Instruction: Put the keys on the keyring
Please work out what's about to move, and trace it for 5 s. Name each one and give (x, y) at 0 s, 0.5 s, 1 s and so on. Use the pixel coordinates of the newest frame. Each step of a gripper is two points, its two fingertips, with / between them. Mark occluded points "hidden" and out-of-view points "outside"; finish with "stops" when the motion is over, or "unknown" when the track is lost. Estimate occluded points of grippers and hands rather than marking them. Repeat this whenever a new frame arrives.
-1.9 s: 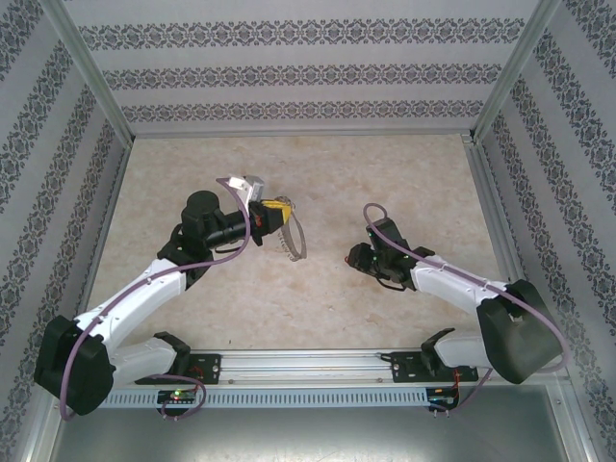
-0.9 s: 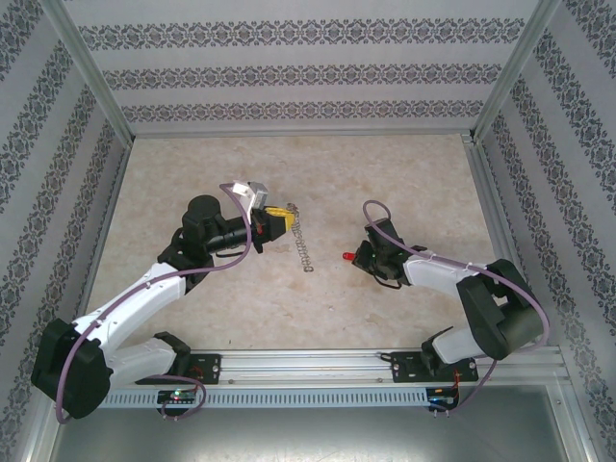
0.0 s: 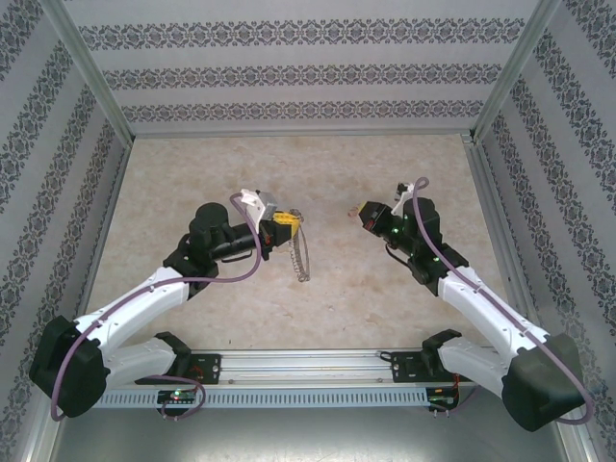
large metal keyring with small rings: (299, 245) (308, 238) (313, 233) (311, 234) (309, 236) (310, 235) (310, 235) (311, 234) stops
key with red tag: (354, 213) (343, 182) (328, 186) (323, 199) (319, 213) (316, 217) (315, 219) (313, 220) (314, 219) (316, 219) (318, 217)
robot's left gripper: (298, 221)/(298, 222) (306, 215)/(306, 215) (309, 214)/(309, 214) (306, 213)/(306, 213) (308, 213)/(308, 213) (310, 214)/(310, 214) (310, 215)/(310, 215) (309, 211)/(309, 211) (309, 210)/(309, 210) stops
robot's right gripper: (361, 207)/(361, 207) (351, 175)/(351, 176) (338, 178)/(338, 178) (338, 200)/(338, 199) (326, 207)/(327, 207) (320, 211)/(320, 210) (320, 209)/(321, 209) (323, 214)/(323, 214) (329, 212)/(330, 210) (327, 202)/(328, 196) (324, 204)/(325, 200)

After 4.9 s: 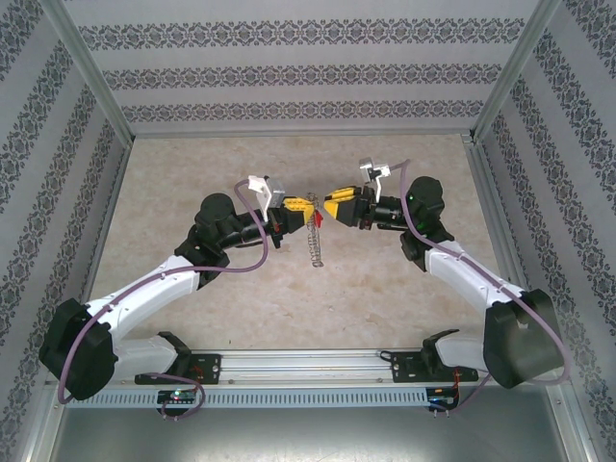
robot's left gripper: (312, 207)/(312, 207) (312, 206)/(312, 207) (312, 207)/(313, 207) (313, 207)/(313, 207) (313, 207)/(313, 207) (313, 207)/(313, 207) (313, 207)/(313, 207) (313, 207)/(313, 207) (313, 207)/(313, 207) (313, 207)/(313, 207) (304, 194)/(313, 205)
robot's right gripper: (325, 204)/(326, 199) (321, 205)/(322, 202) (322, 210)/(322, 206) (320, 212)/(320, 209) (317, 212)/(317, 212) (329, 211)/(329, 206) (322, 207)/(322, 202) (318, 210)/(318, 205) (317, 212)/(317, 208) (317, 209)/(317, 209) (323, 206)/(323, 206)

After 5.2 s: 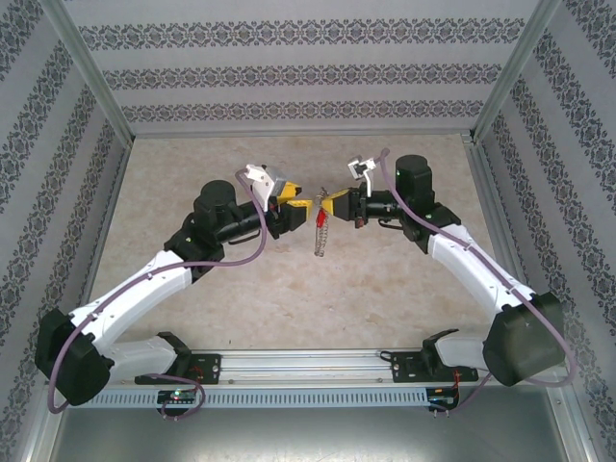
large metal keyring with small rings: (321, 222) (308, 233) (307, 236) (306, 239) (310, 239) (312, 239) (312, 240) (313, 240) (310, 239) (312, 238) (315, 238)
key with red tag: (321, 216) (314, 221) stops
robot's left gripper: (301, 190)/(312, 203) (288, 181)/(300, 196) (289, 198)/(296, 211) (295, 204)/(299, 216) (304, 204)/(305, 213) (307, 206)/(308, 213) (310, 208)/(310, 214) (309, 211)/(309, 217) (309, 212)/(310, 219) (310, 212)/(310, 216) (311, 213)/(311, 213)
robot's right gripper: (323, 204)/(323, 204) (316, 211)/(317, 211) stops

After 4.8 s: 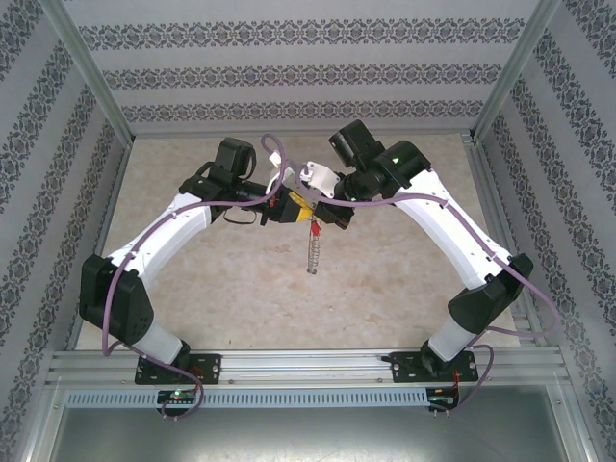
large metal keyring with small rings: (314, 238) (316, 240) (314, 234) (311, 229) (313, 230) (314, 229) (311, 226) stops
key with red tag: (316, 224) (318, 224) (318, 218) (317, 212) (317, 211) (317, 211) (314, 212) (310, 215) (311, 214) stops
robot's left gripper: (311, 213)/(311, 214) (314, 213)/(314, 214) (311, 208)/(312, 209) (311, 202)/(311, 203) (311, 199)/(311, 199) (311, 199)/(311, 199) (311, 197)/(311, 198) (311, 196)/(311, 196) stops
robot's right gripper: (316, 215)/(317, 215) (328, 203)/(337, 193) (334, 207)/(342, 202) (329, 201)/(332, 193) (323, 205)/(325, 197) (320, 203)/(321, 198) (321, 202)/(321, 201) (315, 207)/(315, 207) (324, 207)/(325, 203) (321, 208)/(322, 200) (315, 204)/(316, 197)

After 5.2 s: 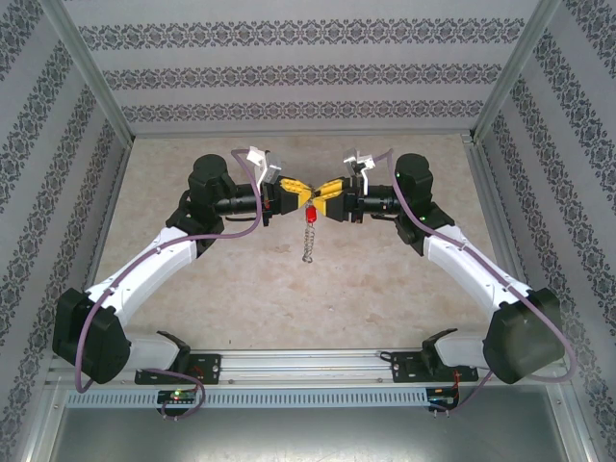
large metal keyring with small rings: (309, 223) (308, 222) (307, 222) (315, 211) (321, 220) (319, 223) (309, 226) (306, 227) (311, 229) (310, 229) (309, 223)
robot's left gripper: (310, 192)/(310, 193) (310, 192)/(310, 192) (309, 190)/(309, 191) (297, 173)/(304, 187) (296, 170)/(301, 185) (304, 181)/(305, 193) (308, 188)/(308, 197) (307, 195)/(307, 199) stops
robot's right gripper: (314, 202)/(315, 195) (312, 201)/(313, 194) (312, 197)/(312, 197) (319, 183)/(319, 183) (323, 194)/(323, 193) (320, 201)/(320, 201) (311, 201)/(311, 200) (311, 200)/(311, 199) (311, 201)/(311, 200) (311, 202)/(311, 202) (313, 195)/(318, 185)

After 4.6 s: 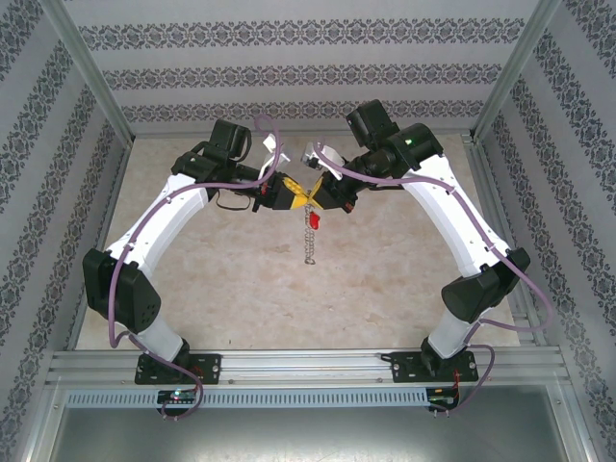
large metal keyring with small rings: (310, 229) (309, 221) (308, 214) (308, 209) (309, 208) (305, 208) (307, 224) (322, 249) (329, 253) stops
key with red tag: (314, 218) (314, 210) (314, 203) (313, 198) (312, 197) (305, 198) (305, 219) (309, 249) (303, 254) stops
robot's left gripper: (306, 201)/(306, 201) (307, 199)/(307, 199) (306, 185)/(306, 185) (306, 182)/(306, 182) (305, 180)/(305, 180) (305, 180)/(305, 180) (305, 178)/(305, 178) (306, 178)/(306, 178) (283, 171)/(293, 181) (239, 170)/(270, 173) (225, 183)/(257, 180)
robot's right gripper: (311, 202)/(311, 202) (321, 190)/(327, 178) (328, 188)/(336, 183) (319, 181)/(323, 176) (313, 190)/(315, 185) (312, 190)/(312, 189) (303, 191)/(304, 188) (327, 188)/(329, 182) (318, 216)/(327, 215) (303, 238)/(315, 238) (298, 240)/(310, 241)

